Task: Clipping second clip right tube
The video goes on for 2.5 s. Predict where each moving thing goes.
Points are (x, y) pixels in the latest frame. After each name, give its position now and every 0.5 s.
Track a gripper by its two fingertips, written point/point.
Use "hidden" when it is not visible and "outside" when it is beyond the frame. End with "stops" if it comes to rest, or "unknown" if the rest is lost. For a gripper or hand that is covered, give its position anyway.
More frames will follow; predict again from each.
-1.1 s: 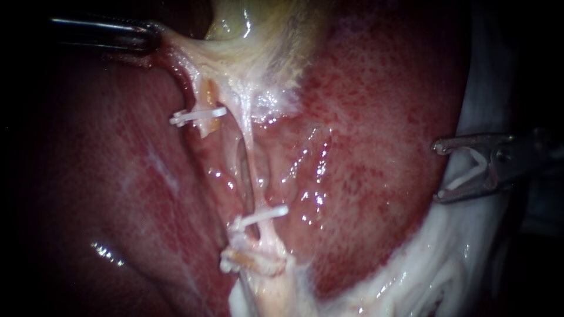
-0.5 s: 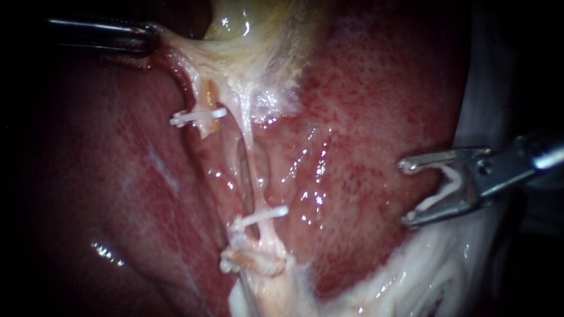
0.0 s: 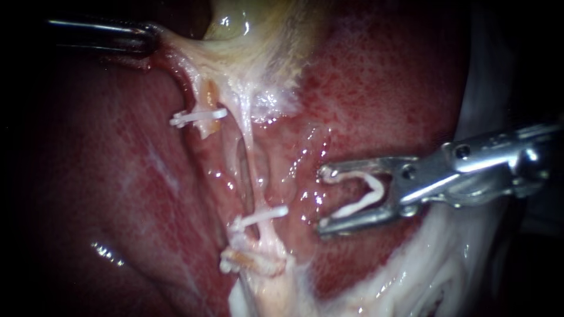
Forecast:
white surgical clip: (358, 193) (323, 194) (288, 196) (263, 201) (253, 211) (245, 220)
right gripper: (321, 173)/(317, 229) (290, 177)/(285, 226) (260, 181)/(254, 223) (236, 191)/(231, 223) (224, 208)/(222, 229) (213, 222)/(214, 234)

